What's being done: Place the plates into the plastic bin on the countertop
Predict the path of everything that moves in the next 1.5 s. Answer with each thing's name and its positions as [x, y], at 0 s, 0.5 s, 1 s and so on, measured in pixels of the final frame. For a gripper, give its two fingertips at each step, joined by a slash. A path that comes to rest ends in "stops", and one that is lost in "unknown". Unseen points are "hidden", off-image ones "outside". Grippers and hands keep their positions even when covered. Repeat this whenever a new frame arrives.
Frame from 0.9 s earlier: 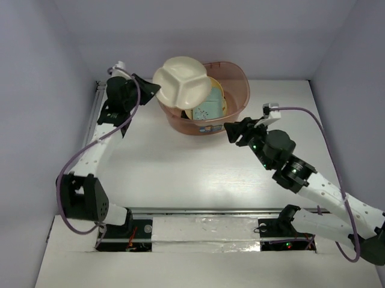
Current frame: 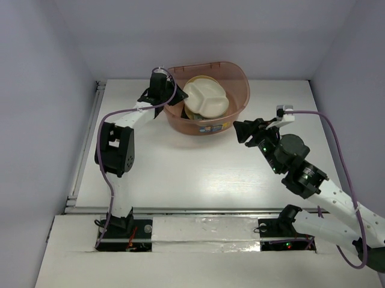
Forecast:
robot's left gripper: [185, 95]/[187, 93] [178, 89]/[192, 82] [161, 56]/[182, 49] [142, 95]/[162, 89]
robot's right gripper: [235, 120]/[244, 120] [235, 121]/[245, 121] [237, 123]/[255, 123] [269, 120]/[285, 125]

